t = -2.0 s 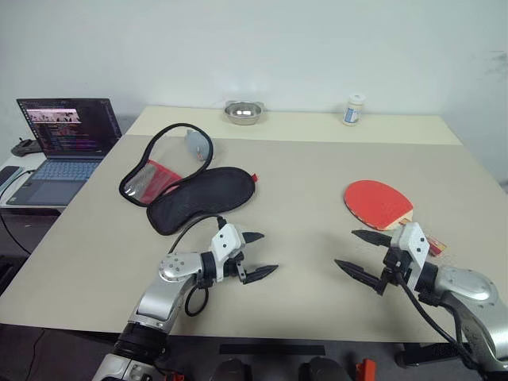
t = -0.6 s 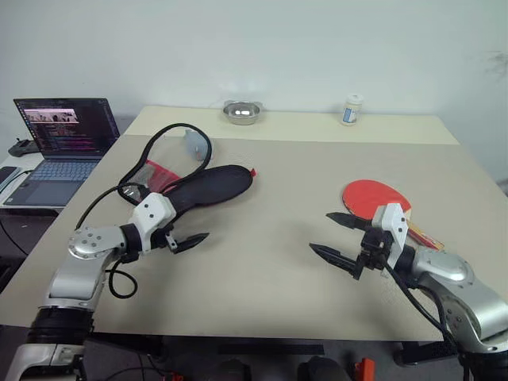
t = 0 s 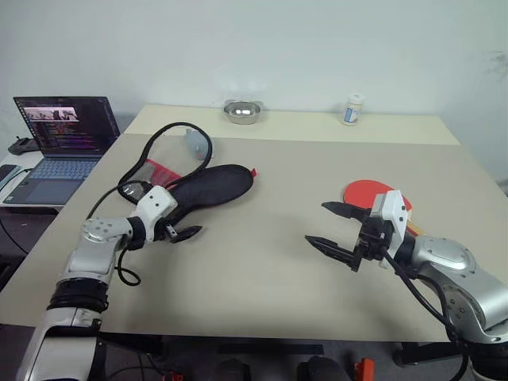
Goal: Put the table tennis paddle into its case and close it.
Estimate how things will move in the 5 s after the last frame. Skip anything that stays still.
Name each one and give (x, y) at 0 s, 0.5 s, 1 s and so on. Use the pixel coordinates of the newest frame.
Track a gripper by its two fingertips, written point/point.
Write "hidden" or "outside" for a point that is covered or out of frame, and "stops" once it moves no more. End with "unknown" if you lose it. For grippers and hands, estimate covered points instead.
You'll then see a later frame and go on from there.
black and red paddle case: (183, 177) (204, 185) (229, 192) (254, 199) (254, 199) (252, 199) (245, 199) (249, 200) (264, 205) (276, 214) (278, 216)
blue and white plush zipper charm: (198, 144) (204, 152) (212, 162) (221, 171) (220, 171) (218, 171) (210, 172) (212, 174) (222, 177) (234, 181) (238, 181)
left gripper: (190, 206)/(203, 227) (223, 218)/(231, 230) (260, 224)/(267, 233) (297, 231)/(303, 237) (237, 206)/(251, 225) (233, 199)/(249, 218) (235, 194)/(250, 214) (228, 206)/(239, 229) (238, 208)/(247, 233) (248, 208)/(256, 233) (250, 209)/(258, 234)
right gripper: (321, 205)/(304, 236) (330, 203)/(312, 235) (339, 202)/(321, 233) (348, 201)/(329, 232) (329, 203)/(306, 223) (298, 222)/(279, 241) (279, 216)/(266, 233) (290, 222)/(285, 228) (319, 223)/(315, 229) (331, 233)/(326, 239) (363, 208)/(341, 219)

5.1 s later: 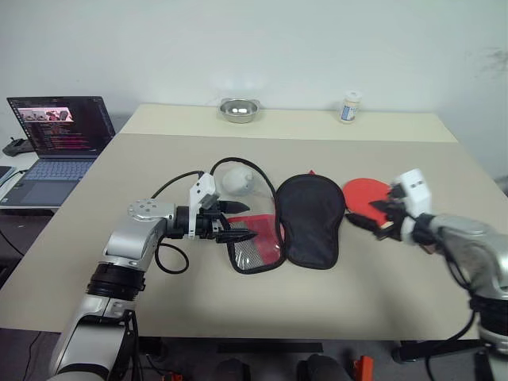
red table tennis paddle: (384, 210) (382, 209) (382, 207) (385, 203) (362, 187) (317, 189) (314, 201) (310, 205) (308, 208) (312, 209) (316, 209)
left gripper: (251, 209)/(259, 234) (260, 207)/(268, 232) (267, 205)/(274, 231) (267, 205)/(274, 231) (266, 206)/(274, 231) (261, 203)/(268, 229) (252, 198)/(259, 225) (250, 199)/(258, 225) (243, 205)/(251, 229) (241, 211)/(246, 226) (239, 216)/(241, 223)
right gripper: (369, 203)/(344, 215) (401, 203)/(380, 220) (411, 211)/(394, 228) (406, 214)/(395, 224) (374, 207)/(367, 212) (324, 211)/(318, 216) (322, 221)/(313, 227) (319, 218)/(303, 224) (319, 206)/(296, 221) (351, 206)/(331, 231) (383, 206)/(366, 241)

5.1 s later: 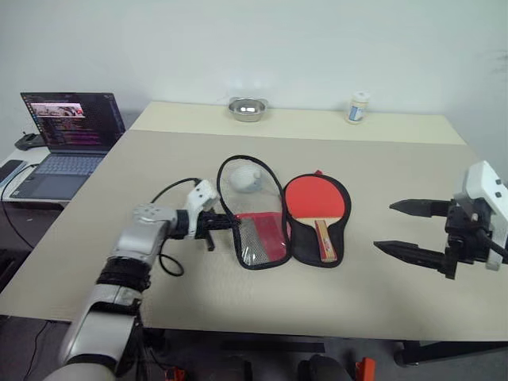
black and red paddle case: (284, 214) (302, 215) (315, 217) (315, 217) (313, 217) (310, 216) (307, 217) (287, 228) (283, 248) (298, 265) (305, 266)
red table tennis paddle: (317, 210) (317, 210) (317, 210) (316, 210) (313, 210) (311, 210) (307, 210) (287, 220) (283, 239) (298, 255) (306, 255)
blue and white plush zipper charm: (245, 179) (251, 174) (257, 171) (259, 171) (255, 172) (253, 173) (250, 173) (246, 176) (246, 186) (249, 198) (250, 202)
left gripper: (239, 217)/(240, 222) (280, 209)/(282, 212) (293, 206)/(295, 210) (275, 211)/(276, 214) (273, 210)/(274, 214) (268, 212)/(269, 215) (258, 221)/(258, 224) (253, 233)/(253, 237) (251, 250)/(251, 254) (248, 267)/(248, 271) (249, 270)/(249, 273)
right gripper: (389, 206)/(373, 243) (399, 209)/(379, 240) (383, 208)/(360, 229) (352, 211)/(331, 224) (341, 216)/(325, 226) (331, 221)/(323, 227) (325, 225)/(320, 229) (305, 236)/(301, 240) (303, 257)/(300, 260) (321, 273)/(318, 277) (327, 271)/(323, 276)

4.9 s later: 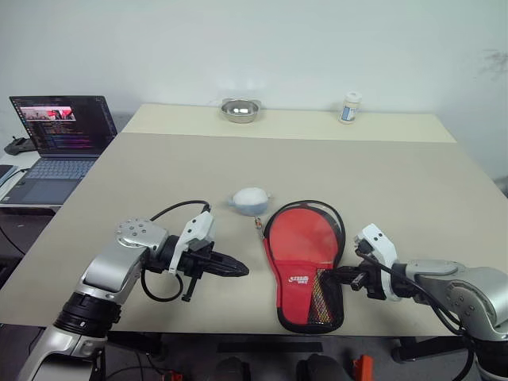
blue and white plush zipper charm: (250, 202) (250, 202) (251, 201) (253, 201) (254, 202) (256, 202) (260, 201) (271, 192) (298, 176) (356, 188) (358, 207)
left gripper: (248, 270)/(248, 273) (250, 265)/(250, 268) (248, 243)/(251, 252) (248, 217)/(253, 236) (252, 206)/(258, 226) (256, 195)/(263, 215) (257, 197)/(262, 210) (269, 187)/(275, 200) (299, 170)/(305, 181) (360, 182)/(361, 194) (361, 199)/(360, 213)
right gripper: (327, 271)/(324, 275) (328, 249)/(318, 264) (316, 223)/(298, 250) (295, 234)/(276, 258) (293, 235)/(275, 259) (292, 236)/(274, 260) (299, 231)/(280, 252) (301, 233)/(282, 256) (299, 237)/(280, 260) (300, 243)/(281, 267) (298, 243)/(279, 267)

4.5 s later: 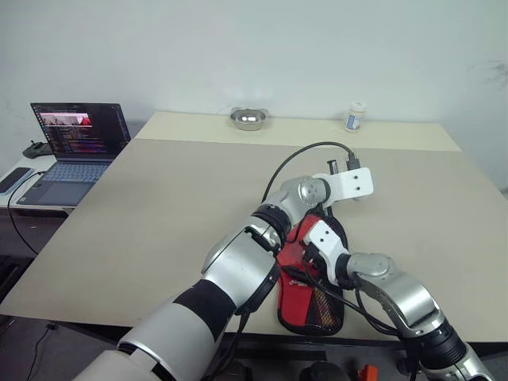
black and red paddle case: (307, 268) (307, 268) (307, 268) (306, 268) (310, 269) (310, 269) (310, 269) (310, 269) (314, 272) (317, 275) (317, 275)
red table tennis paddle: (307, 258) (307, 258) (307, 258) (306, 258) (311, 259) (311, 259) (311, 259) (311, 259) (314, 262) (317, 264) (317, 264)
blue and white plush zipper charm: (356, 188) (358, 207) (358, 220) (353, 215) (362, 219) (362, 219) (362, 219) (364, 219) (379, 267) (395, 314) (380, 350)
left gripper: (360, 182)/(361, 194) (361, 199)/(360, 213) (356, 204)/(355, 220) (323, 170)/(335, 189) (303, 186)/(314, 211) (317, 221)/(322, 252) (320, 224)/(326, 255) (319, 224)/(325, 255) (321, 227)/(327, 258) (322, 231)/(329, 262) (325, 233)/(331, 264)
right gripper: (300, 243)/(281, 267) (298, 243)/(279, 267) (296, 243)/(278, 267) (296, 242)/(278, 267) (314, 237)/(296, 266) (358, 215)/(336, 240) (364, 203)/(344, 218) (363, 211)/(354, 221) (381, 258)/(373, 270) (399, 306)/(392, 319) (389, 340)/(379, 355)

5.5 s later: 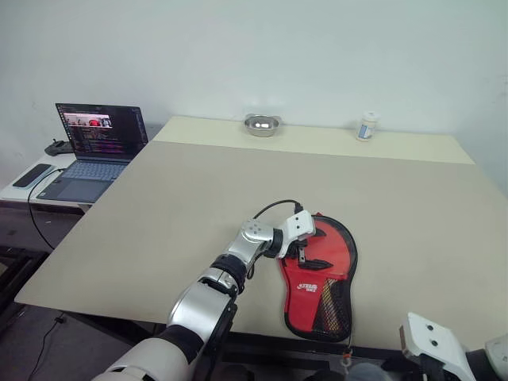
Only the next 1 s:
blue and white plush zipper charm: (367, 377) (341, 370) (336, 363)
left gripper: (327, 235)/(333, 265) (301, 219)/(310, 248) (275, 203)/(286, 232)
right gripper: (380, 366)/(369, 379) (369, 277)/(352, 304) (360, 208)/(342, 228)

